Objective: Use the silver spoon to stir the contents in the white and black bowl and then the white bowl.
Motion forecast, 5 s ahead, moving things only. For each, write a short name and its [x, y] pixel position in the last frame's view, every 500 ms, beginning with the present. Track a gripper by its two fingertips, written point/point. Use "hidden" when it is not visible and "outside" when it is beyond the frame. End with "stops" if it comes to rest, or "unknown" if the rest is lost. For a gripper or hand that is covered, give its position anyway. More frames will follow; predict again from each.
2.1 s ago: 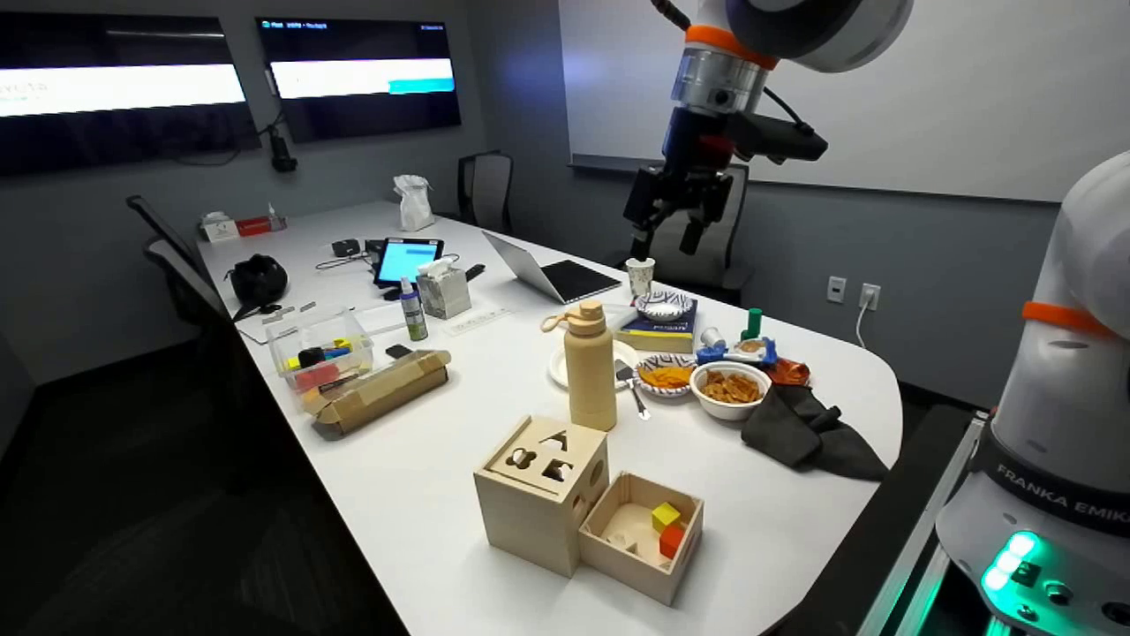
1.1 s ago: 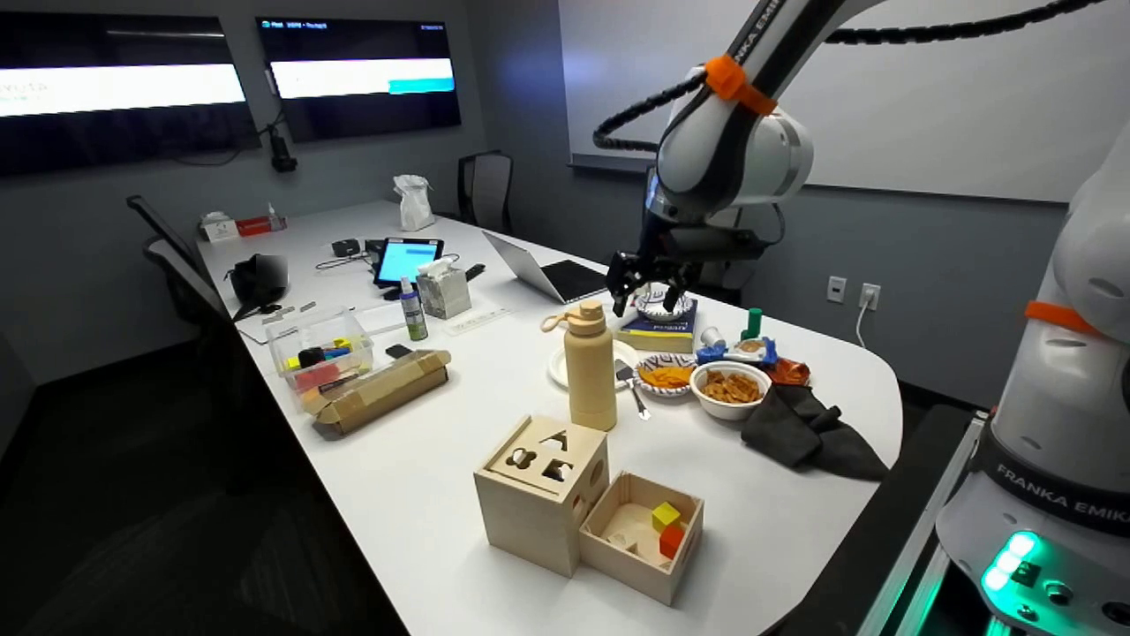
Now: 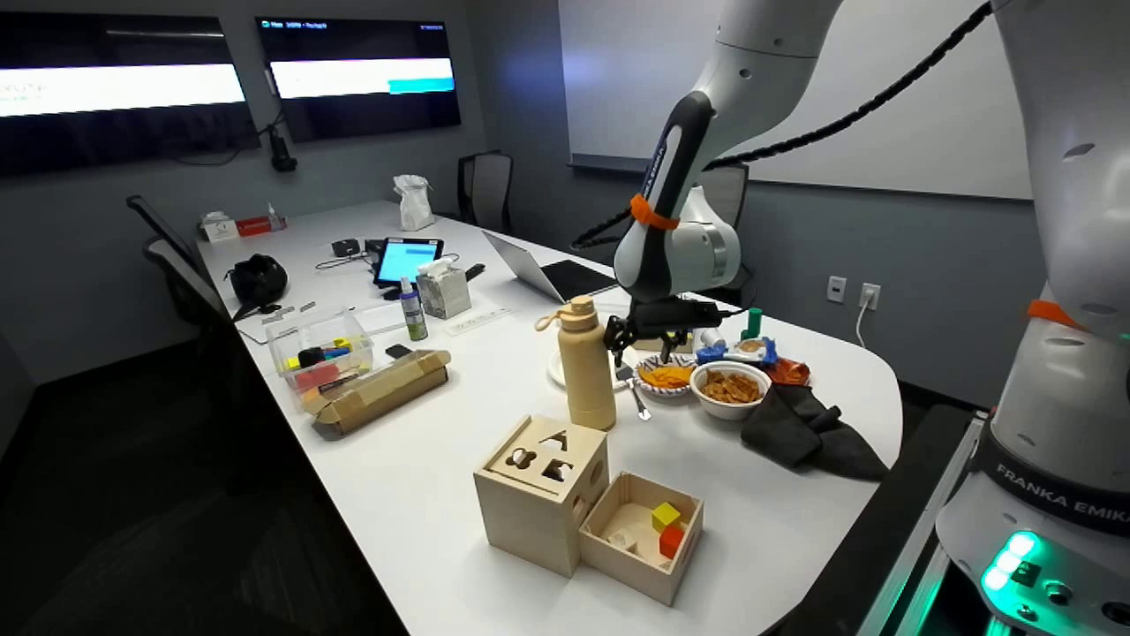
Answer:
gripper: [661, 362]/[619, 366] [661, 378]/[620, 382] [662, 390]/[621, 394] [666, 395]/[626, 398] [662, 389]/[622, 391] [660, 366]/[620, 366] [650, 380]/[610, 378] [657, 383]/[616, 380] [657, 390]/[616, 388] [654, 394]/[614, 391] [647, 400]/[622, 398]

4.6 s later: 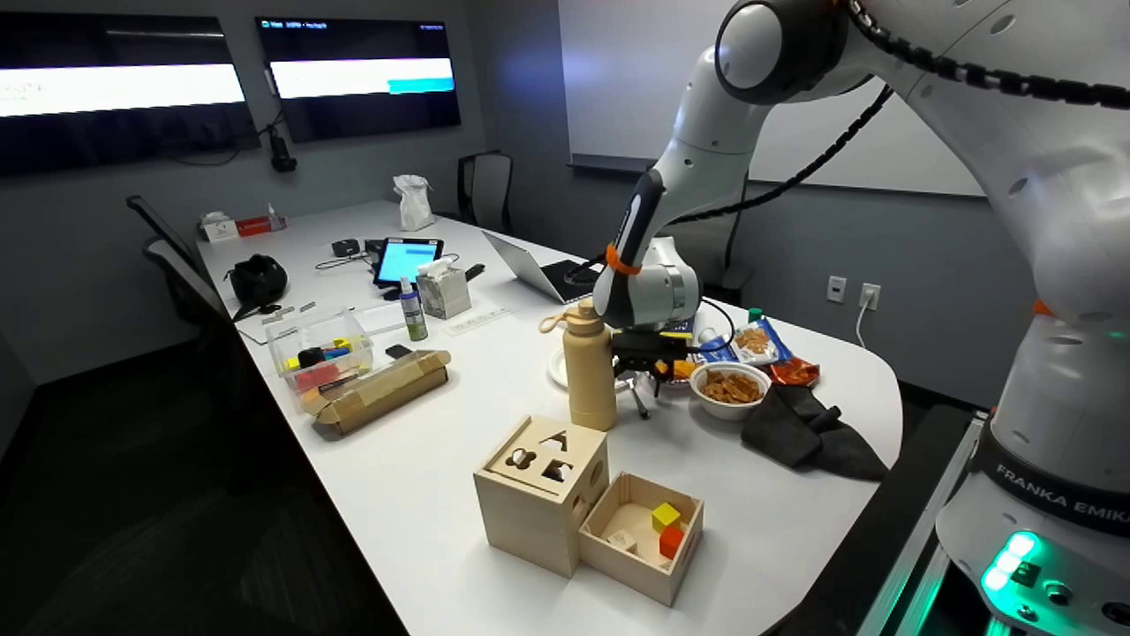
gripper: [654, 395]/[614, 392] [646, 400]/[625, 399] [637, 399]/[633, 398] [636, 398]/[631, 398] [619, 380]/[615, 379] [621, 375]/[609, 373] [641, 385]/[606, 378] [649, 393]/[610, 386] [644, 399]/[606, 390] [641, 400]/[608, 388] [631, 402]/[620, 398]

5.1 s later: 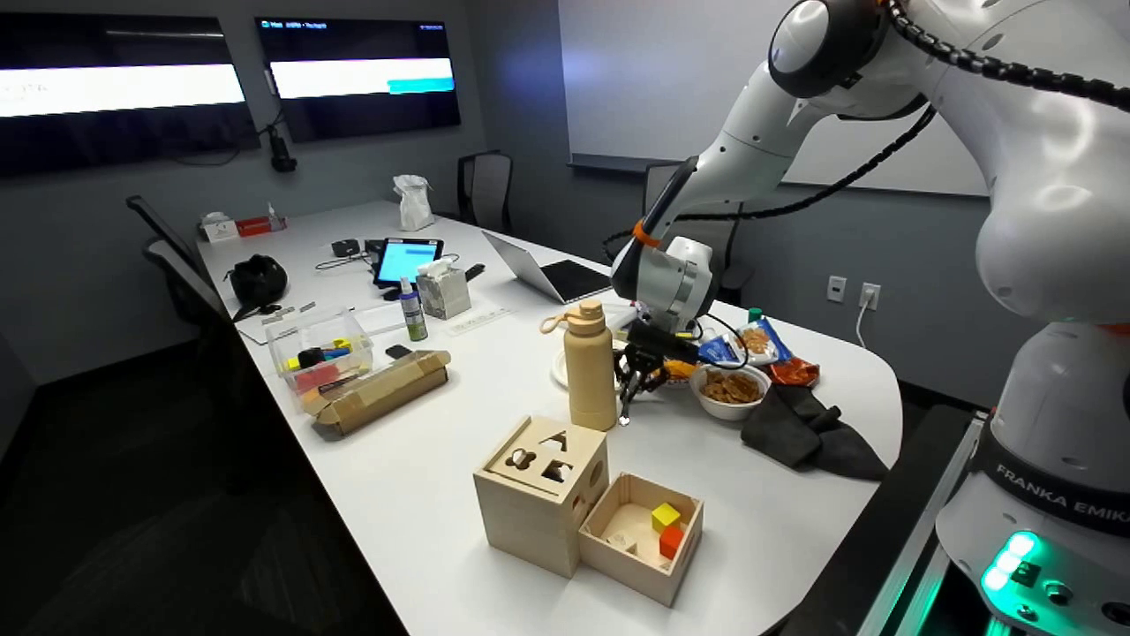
silver spoon: [627, 394] [625, 393] [623, 391] [621, 385] [621, 359] [641, 337] [673, 337] [658, 346] [662, 349] [667, 352] [671, 355]
gripper: [629, 401]/[622, 399] [622, 397]/[620, 397] [621, 396]/[620, 396] [621, 389]/[620, 388] [621, 363]/[619, 362] [639, 344]/[638, 343] [667, 353]/[665, 352] [650, 362]/[648, 361] [652, 367]/[651, 366] [659, 370]/[657, 370] [664, 370]/[663, 369]

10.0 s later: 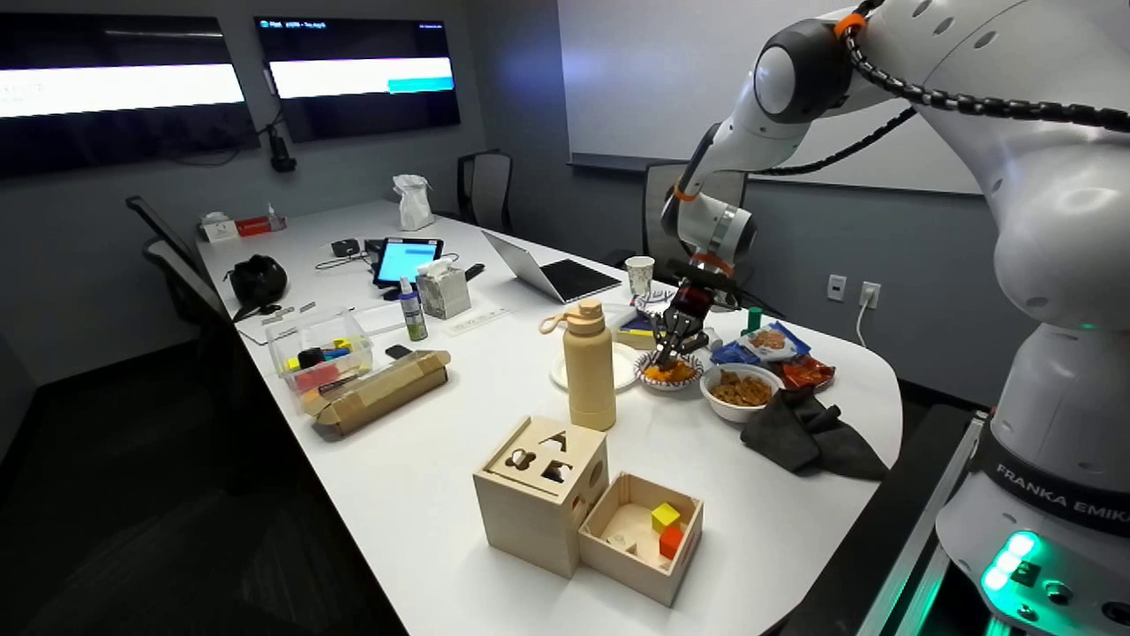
silver spoon: [666, 355] [660, 358] [654, 357] [659, 342] [688, 348] [718, 359] [726, 365] [729, 371] [728, 375] [721, 370] [714, 366]
gripper: [663, 367]/[662, 367] [658, 372]/[657, 371] [649, 374]/[648, 374] [654, 358]/[652, 357] [686, 352]/[685, 352] [718, 370]/[716, 369] [725, 375]/[723, 374] [723, 391]/[721, 390] [728, 394]/[727, 393] [710, 387]/[709, 387] [700, 379]/[699, 377]

